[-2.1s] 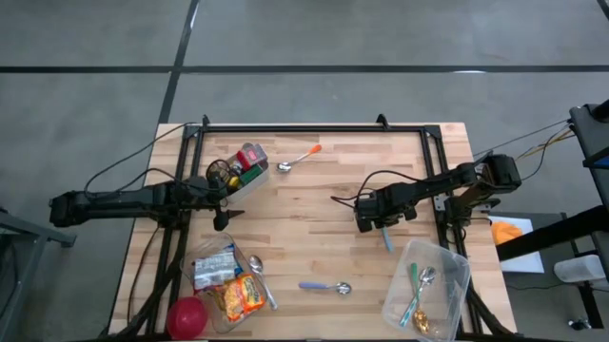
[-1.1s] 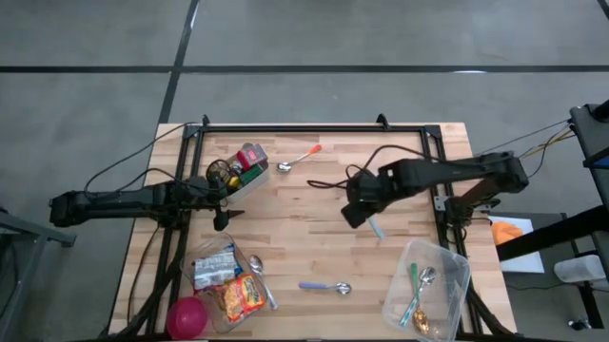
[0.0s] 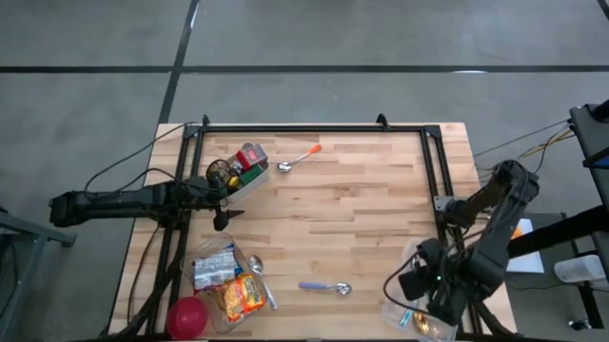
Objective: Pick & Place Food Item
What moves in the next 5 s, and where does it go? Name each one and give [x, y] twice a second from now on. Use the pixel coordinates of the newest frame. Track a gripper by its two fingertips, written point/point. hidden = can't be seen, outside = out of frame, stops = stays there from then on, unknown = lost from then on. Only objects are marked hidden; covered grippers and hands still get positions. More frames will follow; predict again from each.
robot's right gripper: [418, 278]/[420, 278] [417, 284]/[418, 284] [415, 282]/[416, 281] [411, 281]/[418, 279] [411, 282]/[417, 279] [409, 276]/[415, 273] [379, 259]/[383, 253] [343, 270]/[343, 262] [331, 286]/[331, 279] [330, 292]/[330, 284] [332, 291]/[332, 284]

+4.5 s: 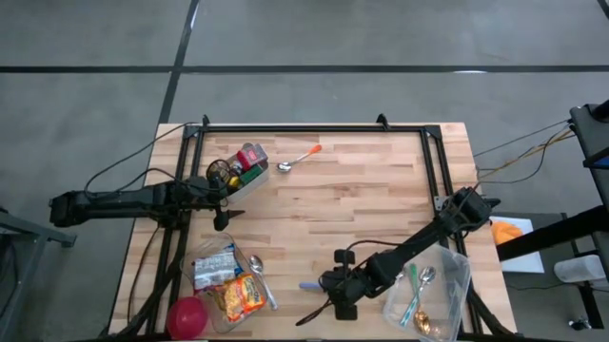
purple-handled spoon: [325, 286] [326, 285] [327, 284] [329, 282] [329, 281] [331, 280] [338, 272] [346, 264] [357, 262] [381, 276] [409, 282]
robot's right gripper: [330, 292]/[330, 284] [332, 291]/[332, 284] [333, 290]/[334, 283] [334, 286]/[334, 284] [333, 286]/[333, 284] [333, 286]/[333, 283] [332, 283]/[332, 281] [334, 272]/[335, 269] [364, 269]/[365, 267] [387, 289]/[388, 288] [417, 292]/[419, 291]

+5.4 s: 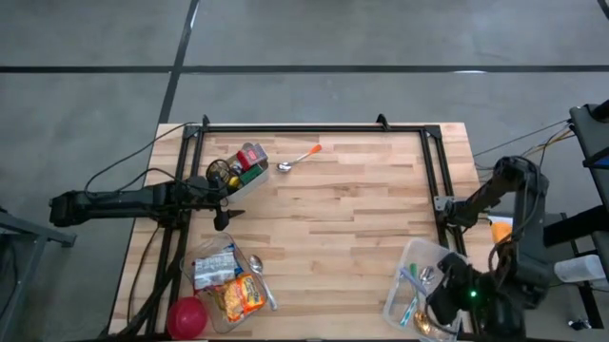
robot's right gripper: [428, 302]/[430, 301] [429, 303]/[431, 301] [422, 299]/[424, 297] [420, 299]/[422, 298] [420, 300]/[423, 298] [419, 299]/[421, 298] [418, 299]/[421, 297] [417, 300]/[422, 295] [409, 294]/[413, 289] [378, 243]/[382, 236] [337, 212]/[339, 204]

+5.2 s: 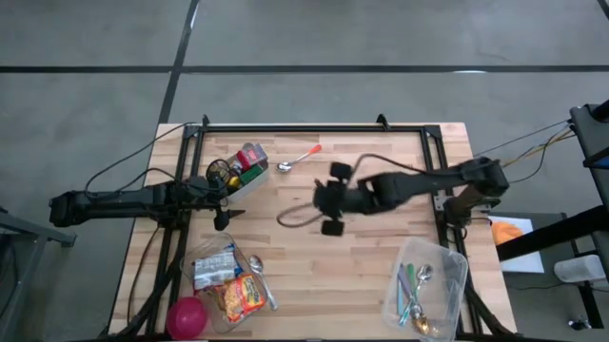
robot's right gripper: [317, 201]/[319, 194] [295, 178]/[296, 172] [287, 164]/[289, 159] [286, 153]/[290, 150] [284, 160]/[289, 158] [278, 169]/[283, 166] [273, 173]/[277, 168] [274, 182]/[278, 177] [290, 191]/[293, 185] [281, 185]/[285, 180] [278, 182]/[282, 178]

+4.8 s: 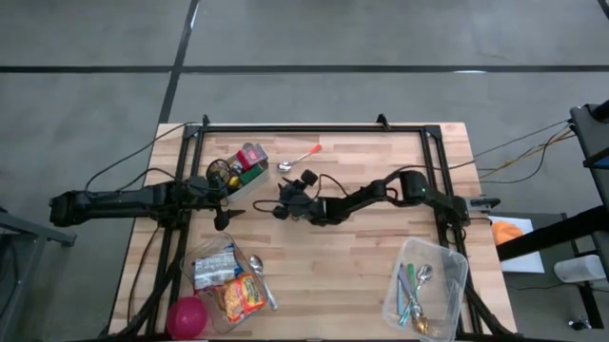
robot's right gripper: [279, 182]/[283, 178] [279, 178]/[283, 173] [279, 171]/[283, 167] [275, 169]/[277, 166] [279, 170]/[280, 170] [283, 170]/[283, 169] [281, 158]/[281, 158] [282, 157]/[282, 157] [279, 158]/[280, 158] [275, 161]/[275, 161] [278, 186]/[278, 186]

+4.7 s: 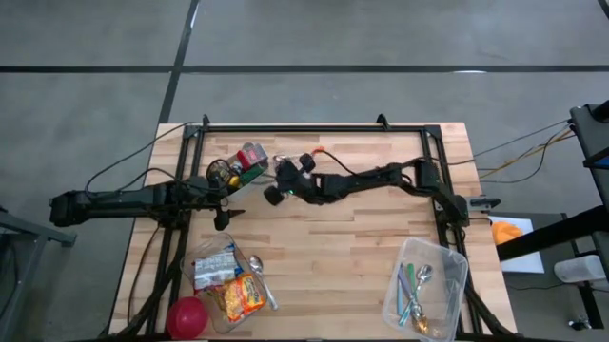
robot's left gripper: [240, 190]/[245, 211] [240, 190]/[245, 211] [240, 190]/[245, 211] [240, 190]/[245, 211] [240, 190]/[245, 211] [241, 190]/[245, 211] [236, 184]/[241, 205] [244, 170]/[253, 187] [278, 168]/[291, 185] [287, 166]/[304, 180] [288, 159]/[308, 169]
robot's right gripper: [276, 167]/[276, 167] [296, 194]/[296, 194] [347, 187]/[347, 187] [359, 186]/[359, 186] [354, 189]/[354, 189] stops

